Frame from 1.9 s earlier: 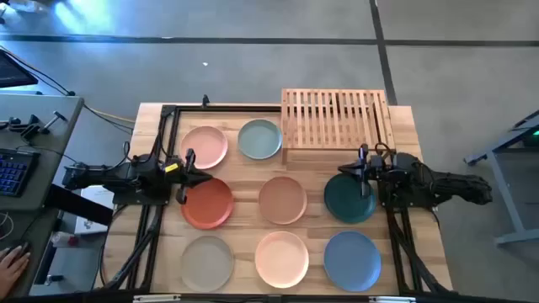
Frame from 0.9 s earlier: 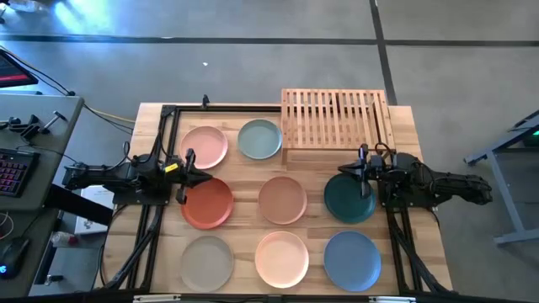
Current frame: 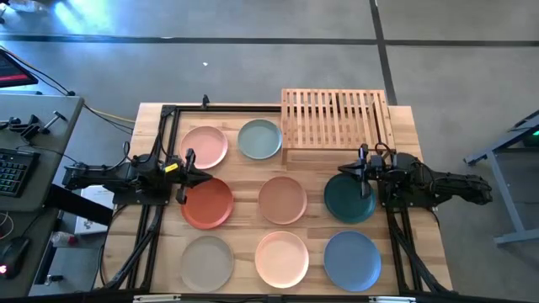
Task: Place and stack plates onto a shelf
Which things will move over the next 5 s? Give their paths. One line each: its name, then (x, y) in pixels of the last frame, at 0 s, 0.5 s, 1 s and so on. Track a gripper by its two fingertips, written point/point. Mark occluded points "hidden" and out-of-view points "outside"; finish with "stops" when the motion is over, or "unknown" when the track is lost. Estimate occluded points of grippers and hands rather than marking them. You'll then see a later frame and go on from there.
robot's left gripper: (212, 178)/(212, 178) (212, 178)/(212, 178) (212, 178)/(212, 178) (212, 178)/(212, 178) (212, 178)/(212, 178) (212, 178)/(212, 178) (213, 172)/(213, 172) (206, 156)/(206, 156) (176, 127)/(176, 127) (152, 112)/(152, 112) (148, 109)/(148, 109)
robot's right gripper: (338, 168)/(338, 168) (338, 168)/(338, 168) (338, 168)/(338, 168) (338, 168)/(338, 168) (338, 168)/(338, 168) (338, 168)/(338, 168) (338, 168)/(338, 168) (338, 167)/(338, 167) (346, 151)/(346, 151) (364, 138)/(364, 138) (398, 125)/(398, 125)

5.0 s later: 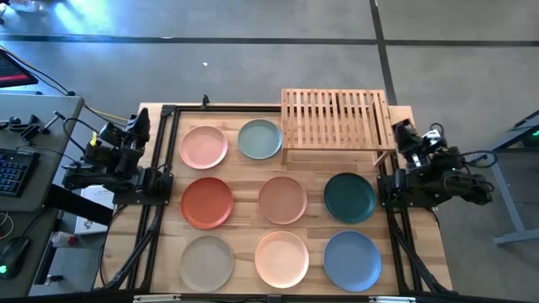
robot's left gripper: (148, 109)/(148, 109) (156, 105)/(156, 105) (185, 108)/(185, 108) (191, 114)/(191, 115) stops
robot's right gripper: (398, 125)/(398, 125) (403, 122)/(403, 122) (342, 130)/(342, 130) (314, 161)/(314, 161) (314, 192)/(314, 192) (317, 210)/(317, 210) (322, 210)/(326, 209) (331, 208)/(335, 206) (330, 207)/(334, 205) (326, 205)/(331, 203) (326, 210)/(330, 208)

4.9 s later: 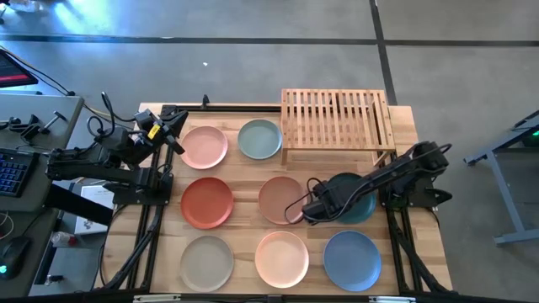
dark green plate: (349, 198) (350, 198) (350, 198) (351, 198) (351, 198) (347, 199) (343, 193) (333, 188) (319, 161) (311, 130) (320, 108)
robot's right gripper: (325, 210)/(330, 208) (327, 211)/(331, 208) (328, 209)/(331, 207) (329, 209)/(331, 207) (331, 212)/(331, 212) (327, 207)/(327, 207) (326, 203)/(326, 203) (315, 197)/(315, 197) (305, 176)/(305, 176) (302, 144)/(302, 144) (312, 124)/(312, 124)

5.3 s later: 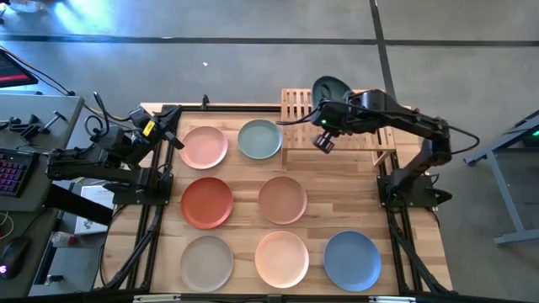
dark green plate: (334, 103) (350, 107) (365, 111) (366, 113) stops
robot's left gripper: (183, 107)/(183, 107) (179, 103)/(179, 103) (175, 101)/(175, 101) (175, 101)/(175, 101) (175, 101)/(175, 101) (175, 101)/(175, 101) (175, 101)/(175, 101) (175, 101)/(175, 101) (186, 109)/(186, 109) (189, 106)/(189, 106) (204, 117)/(204, 117)
robot's right gripper: (328, 122)/(328, 122) (350, 124)/(350, 124) (357, 130)/(357, 130) (356, 135)/(356, 135) (356, 133)/(356, 133) (353, 134)/(353, 134) (350, 133)/(353, 130) (340, 121)/(344, 118) (328, 132)/(332, 129) (318, 137)/(322, 135) (317, 142)/(321, 140)

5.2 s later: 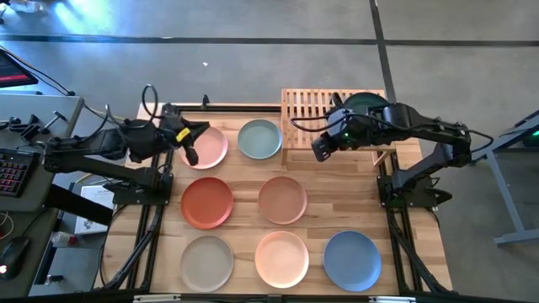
robot's left gripper: (210, 123)/(211, 124) (218, 139)/(220, 142) (229, 176)/(231, 178) (231, 196)/(233, 198) (230, 204)/(233, 206) (229, 208)/(232, 210) (232, 209)/(234, 211) (231, 207)/(234, 209) (229, 208)/(232, 210) stops

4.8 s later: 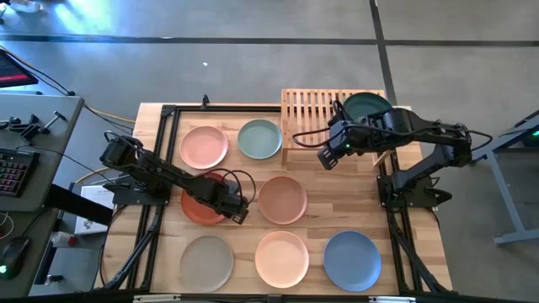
red plate: (207, 199) (209, 197) (214, 203) (223, 201) (232, 196) (242, 189) (251, 182) (258, 179) (263, 179) (266, 177) (270, 176)
robot's left gripper: (229, 210)/(231, 212) (228, 214)/(228, 214) (227, 222)/(227, 222) (229, 225)/(229, 225) (233, 217)/(233, 217) (235, 213)/(235, 213) (239, 207)/(239, 207) (245, 204)/(245, 204) (248, 203)/(248, 203) (253, 202)/(253, 202) (255, 201)/(255, 201)
robot's right gripper: (325, 145)/(329, 142) (325, 146)/(329, 143) (325, 152)/(328, 148) (321, 167)/(323, 162) (309, 190)/(309, 184) (292, 198)/(291, 192) (282, 205)/(279, 199) (281, 205)/(279, 199) (281, 205)/(279, 199) (282, 206)/(279, 200) (288, 203)/(285, 197)

